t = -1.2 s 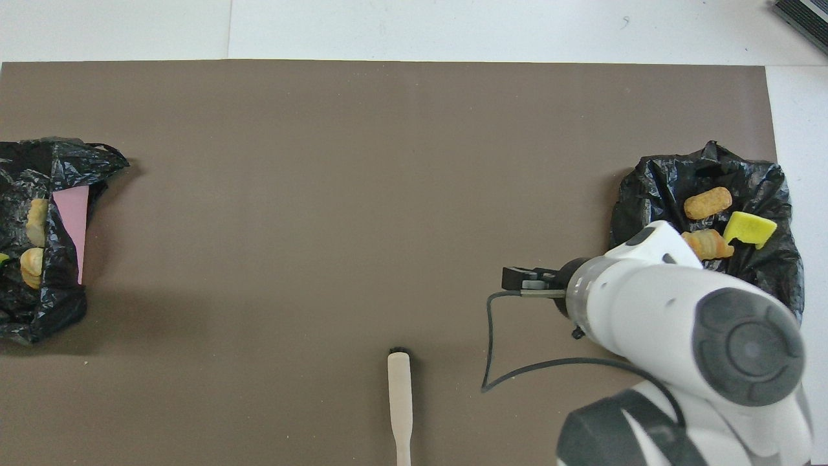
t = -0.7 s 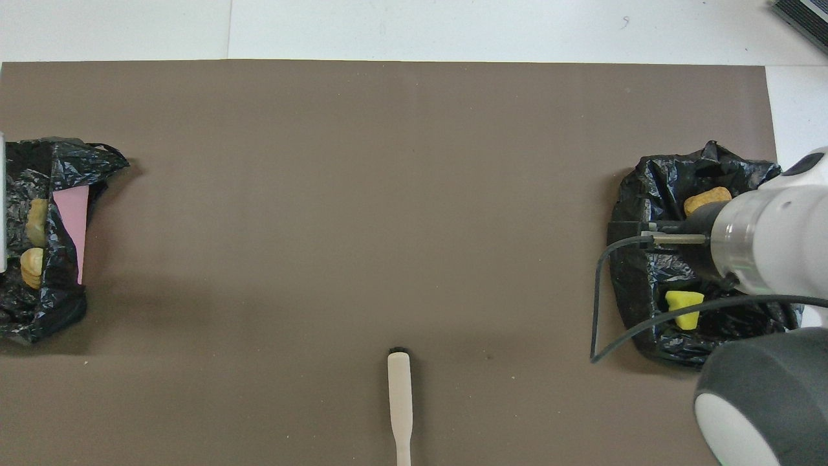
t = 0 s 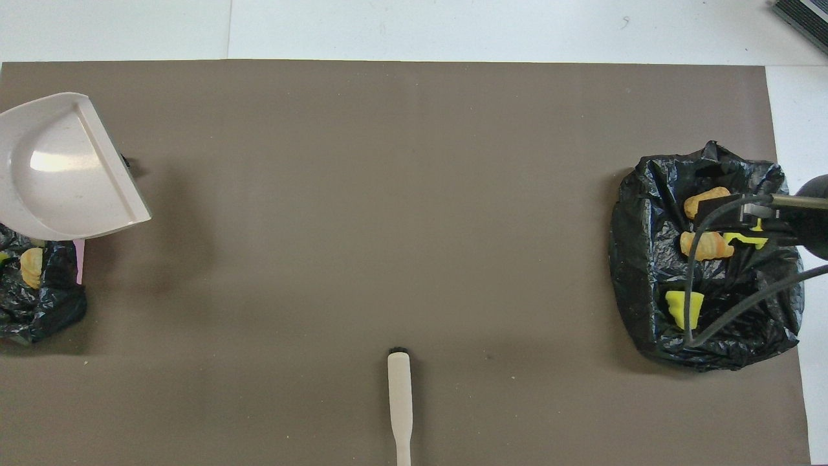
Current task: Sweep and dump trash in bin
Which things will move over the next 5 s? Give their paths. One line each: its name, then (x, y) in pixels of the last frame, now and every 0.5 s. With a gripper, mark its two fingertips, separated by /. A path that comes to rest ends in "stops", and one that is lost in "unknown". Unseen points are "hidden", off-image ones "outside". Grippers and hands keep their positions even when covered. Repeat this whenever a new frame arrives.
beige dustpan: (57, 170) (145, 178) (260, 186) (334, 202) (391, 219) (396, 225) stops
robot's left gripper: outside (80, 246)/(64, 235) (228, 256)/(209, 250) (336, 264)/(318, 262) (394, 279)/(378, 278) (384, 242)/(336, 247) (319, 192)/(268, 205) (250, 181)/(197, 192) (160, 192)/(100, 194) (110, 213)/(39, 209) (103, 225)/(30, 219)
robot's right gripper: (778, 236)/(700, 223) (796, 229)/(719, 212) (796, 229)/(720, 212) (792, 229)/(715, 213) (781, 229)/(705, 218) (780, 231)/(704, 220) (780, 234)/(703, 223) (779, 236)/(703, 225) (781, 236)/(705, 225) (782, 240)/(705, 228) (783, 249)/(706, 237)

